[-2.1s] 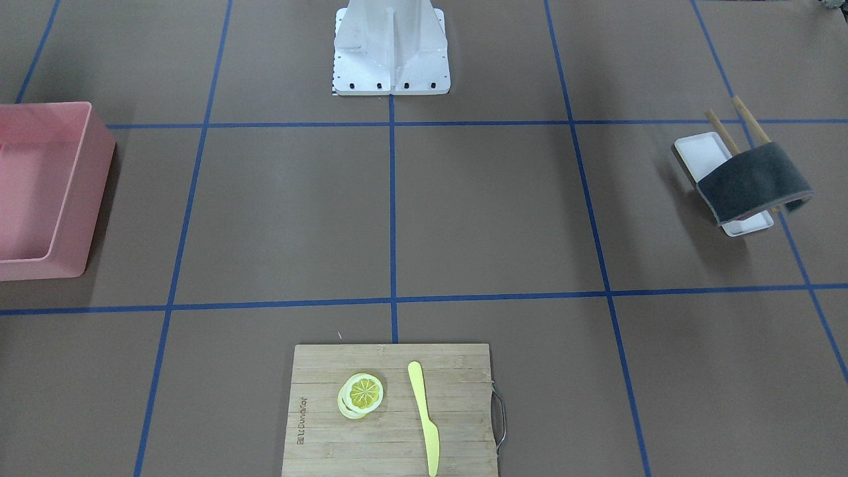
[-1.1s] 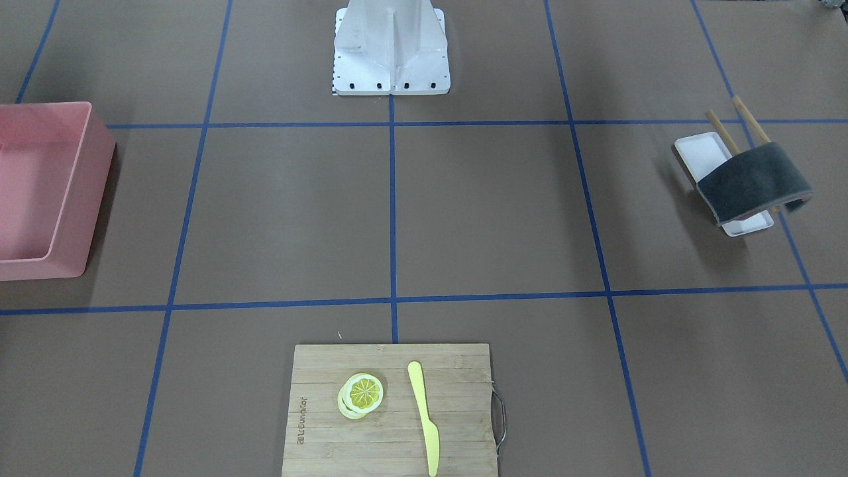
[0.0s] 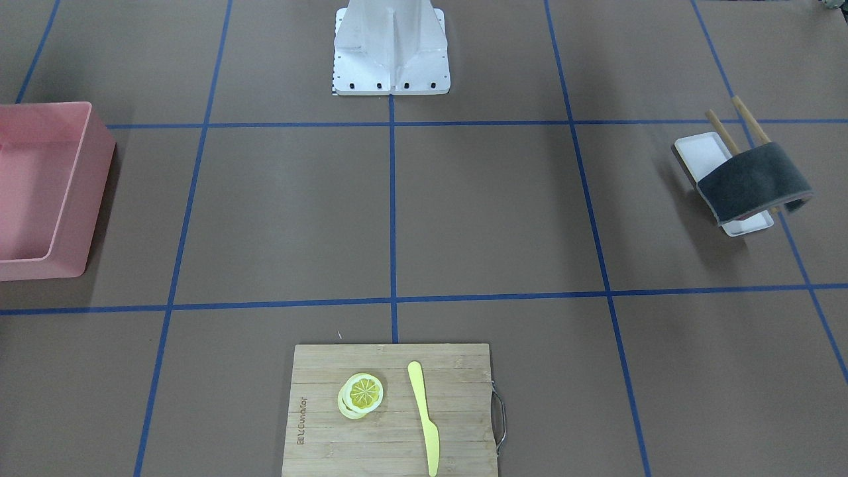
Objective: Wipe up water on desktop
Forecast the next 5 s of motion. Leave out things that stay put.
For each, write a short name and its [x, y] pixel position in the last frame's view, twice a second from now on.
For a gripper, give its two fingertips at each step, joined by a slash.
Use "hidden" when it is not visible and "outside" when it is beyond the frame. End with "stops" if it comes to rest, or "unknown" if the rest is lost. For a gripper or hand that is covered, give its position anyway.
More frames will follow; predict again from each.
robot's left gripper: outside outside outside/[835, 129] outside/[814, 138] [837, 144]/[799, 148] [832, 152]/[795, 156] [827, 158]/[790, 163] [824, 167]/[790, 172] [814, 174]/[786, 179] [798, 181]/[791, 182] [786, 177]/[784, 177]

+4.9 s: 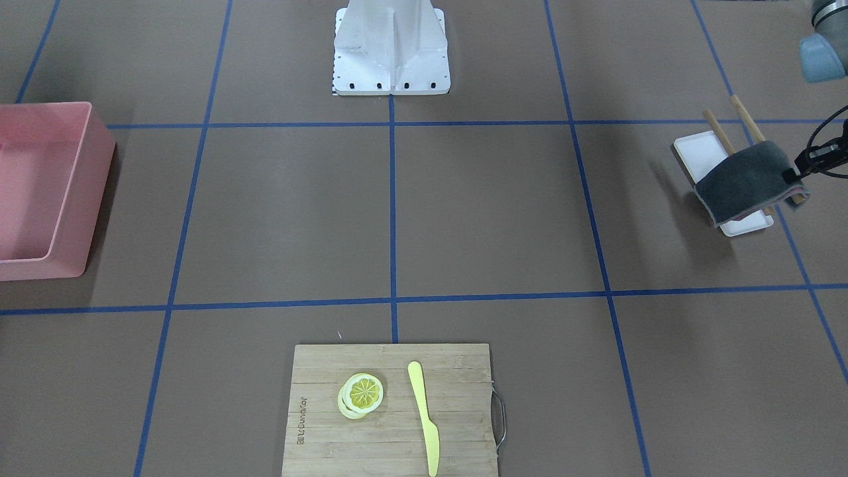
dark grey cloth: [750, 183] [742, 179] [647, 189] [540, 201] [433, 212] [395, 204] [376, 190] [357, 177] [354, 171] [355, 169] [339, 165]
robot's left gripper: [788, 178]/[786, 178] [772, 170]/[771, 170] [731, 185]/[730, 185] [574, 200]/[573, 200] [446, 201]/[444, 201] [385, 188]/[383, 189] [369, 176]/[367, 177] [360, 163]/[358, 164] [356, 156]/[355, 157] [356, 155]/[354, 156] [381, 151]/[349, 163]
robot's right gripper: outside outside outside [24, 149]/outside [177, 152]/[122, 188] [314, 124]/[261, 160] [351, 114]/[300, 147] [358, 116]/[310, 145] [354, 124]/[330, 139] [345, 130]/[342, 131] [329, 121]/[327, 122]

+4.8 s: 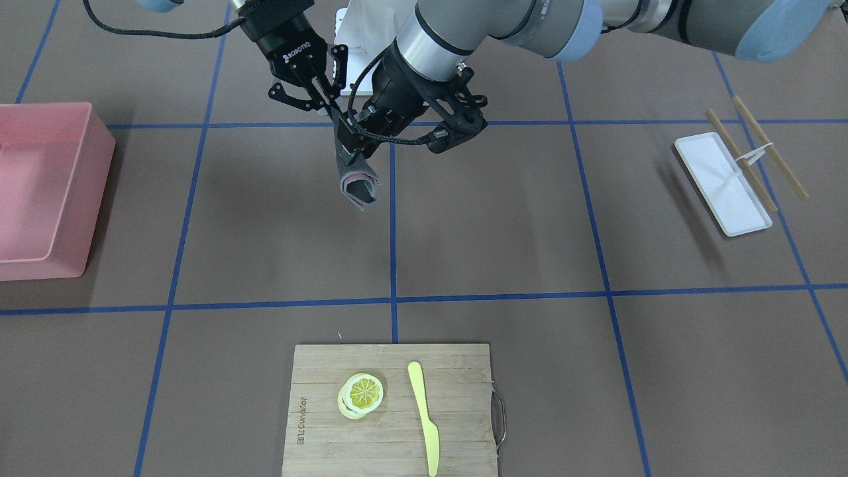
dark grey cloth: [355, 167] [317, 162] [281, 161] [250, 166] [256, 167] [329, 159] [347, 157] [337, 159] [328, 161] [317, 165] [307, 170]
robot's left gripper: [363, 153]/[347, 159] [440, 154]/[403, 170] [547, 161]/[516, 177] [584, 169]/[555, 186] [624, 168]/[594, 183] [630, 169]/[601, 184] [641, 172]/[613, 189] [693, 174]/[665, 188] [736, 175]/[707, 185] stops
robot's right gripper: [342, 125]/[340, 126] [301, 128]/[298, 129] [287, 132]/[285, 133] [227, 148]/[225, 148] [241, 152]/[238, 151] [333, 136]/[331, 136] [345, 142]/[343, 142] [253, 146]/[250, 146] [289, 148]/[287, 148] [344, 146]/[342, 146] [251, 154]/[249, 153]

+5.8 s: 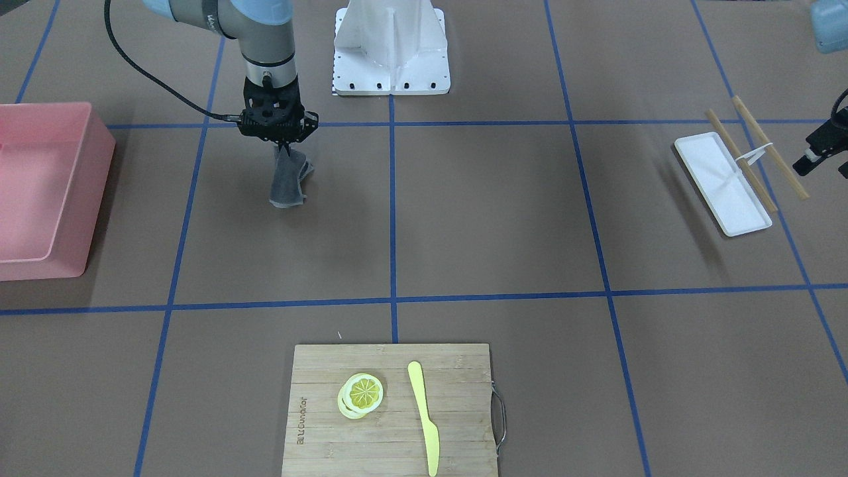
dark grey cloth: [290, 178] [170, 163] [74, 151] [32, 148] [6, 152] [13, 170] [20, 189] stops
robot's left gripper: [841, 176]/[798, 173] outside/[819, 170] outside/[822, 168] outside/[821, 163] outside/[819, 158] outside/[817, 151] outside/[820, 148] outside/[829, 151] outside/[837, 156] stops
robot's right gripper: [284, 153]/[282, 153] [197, 141]/[194, 141] [18, 121]/[15, 121] outside outside outside outside outside outside outside outside

